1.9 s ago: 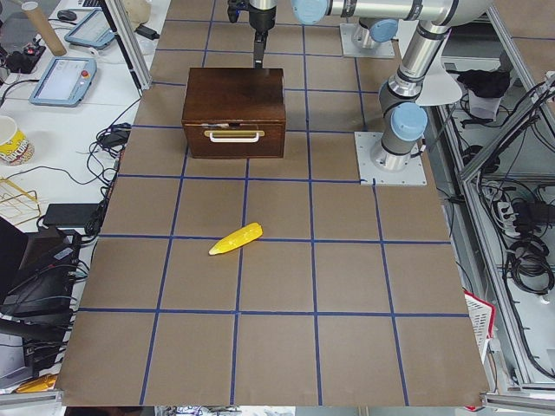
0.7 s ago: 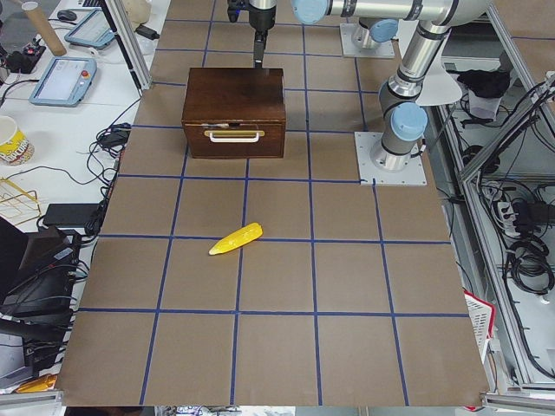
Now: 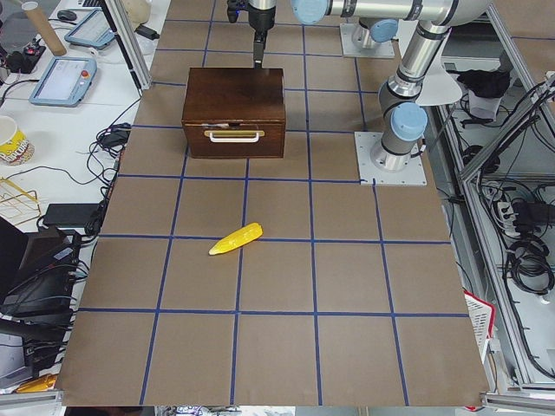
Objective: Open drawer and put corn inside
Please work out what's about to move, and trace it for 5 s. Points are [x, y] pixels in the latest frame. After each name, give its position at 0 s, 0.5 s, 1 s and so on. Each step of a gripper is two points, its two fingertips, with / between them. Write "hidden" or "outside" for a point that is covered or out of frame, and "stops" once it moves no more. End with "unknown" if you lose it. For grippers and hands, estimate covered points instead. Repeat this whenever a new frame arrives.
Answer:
robot's left gripper: [259, 68]/[262, 51] [253, 70]/[255, 52] [243, 105]/[244, 84] [240, 138]/[241, 115] [238, 154]/[240, 129] [239, 159]/[239, 135] stops

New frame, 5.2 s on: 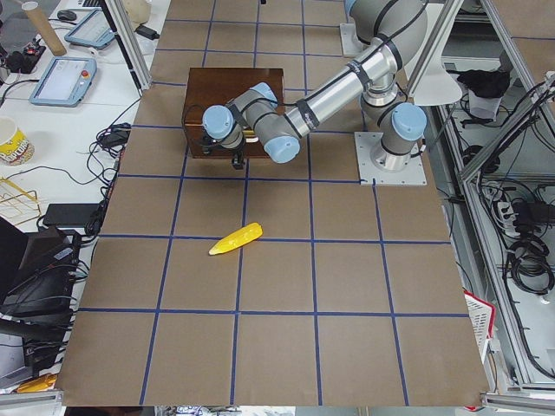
wooden drawer with white handle: [235, 133] [235, 134] [235, 135] [235, 135] [235, 137] [235, 139] [235, 141] [235, 143] [235, 146] stops
robot's left gripper: [243, 163]/[243, 139] [243, 164]/[243, 140] [243, 164]/[242, 140] [244, 166]/[243, 142] [243, 168]/[242, 144] [244, 173]/[243, 149] [245, 178]/[243, 154] [247, 184]/[244, 160] [248, 188]/[245, 164] stops

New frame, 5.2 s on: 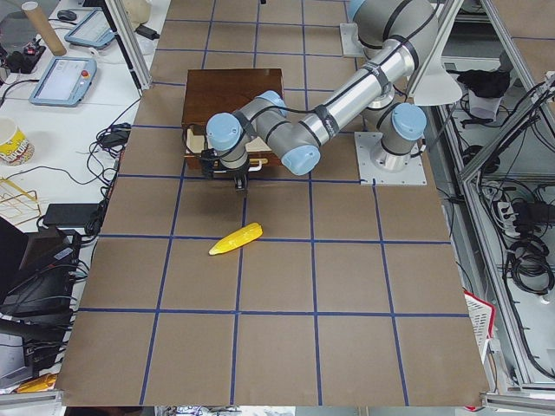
yellow corn cob: [237, 238] [237, 238] [237, 238] [237, 238] [237, 238] [237, 238] [235, 233] [232, 227] [227, 184] [224, 139] [232, 132]
robot's left gripper: [245, 193]/[243, 168] [238, 208]/[236, 184] [243, 238]/[238, 214] [245, 244]/[239, 221] [244, 248]/[238, 225] [243, 247]/[239, 229] [241, 243]/[239, 234] [237, 234]/[235, 227] [230, 189]/[229, 183] [228, 142]/[230, 136] [236, 137]/[238, 132]

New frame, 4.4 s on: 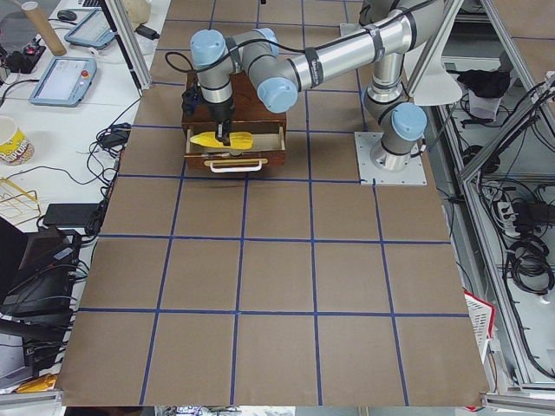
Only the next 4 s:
yellow corn cob: [223, 140] [231, 133] [234, 134] [236, 139] [237, 145] stops
robot's left gripper: [228, 146]/[229, 140] [235, 137]/[237, 131] [239, 139]/[240, 133] [239, 141]/[240, 133] [238, 145]/[240, 127] [237, 137]/[239, 117] [240, 92]/[241, 74] [257, 62]/[258, 45] [268, 61]/[268, 44]

